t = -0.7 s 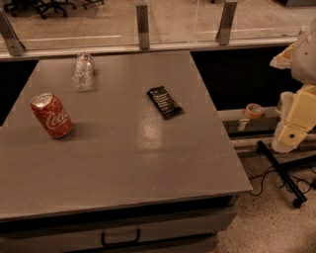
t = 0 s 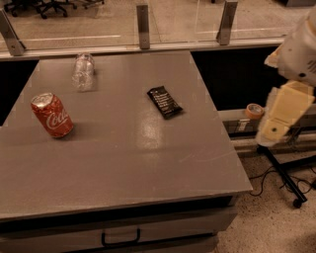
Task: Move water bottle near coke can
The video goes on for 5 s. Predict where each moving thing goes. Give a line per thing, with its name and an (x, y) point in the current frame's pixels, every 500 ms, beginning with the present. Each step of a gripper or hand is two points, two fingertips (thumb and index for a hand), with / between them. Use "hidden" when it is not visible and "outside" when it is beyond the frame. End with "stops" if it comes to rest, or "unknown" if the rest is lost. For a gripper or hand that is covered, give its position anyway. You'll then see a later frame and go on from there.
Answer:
robot gripper: (263, 144)/(265, 62) (206, 119)/(227, 54) (167, 106)/(200, 53) (166, 103)/(201, 53) (152, 88)/(199, 53) (127, 68)/(187, 53) (94, 52)/(161, 51) (80, 42)/(148, 53) (71, 37)/(141, 52) (62, 36)/(134, 53) (55, 48)/(125, 64)

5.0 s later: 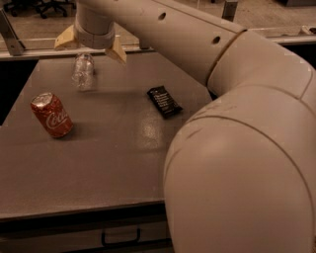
clear plastic water bottle: (83, 72) (83, 72) (83, 72) (83, 72) (83, 72) (86, 71) (91, 70) (100, 83) (100, 91) (94, 96) (83, 96)
robot gripper: (55, 48)/(125, 64) (49, 55)/(117, 66) (45, 63)/(111, 68) (46, 69)/(108, 71) (54, 75)/(107, 76) (68, 77)/(102, 76) (78, 78)/(104, 76) (86, 91)/(113, 90) (85, 100)/(113, 99) (76, 103)/(107, 103) (61, 102)/(97, 105)
human hand: outside outside outside outside outside (302, 114)/(306, 106) (287, 109)/(292, 101) outside outside outside outside

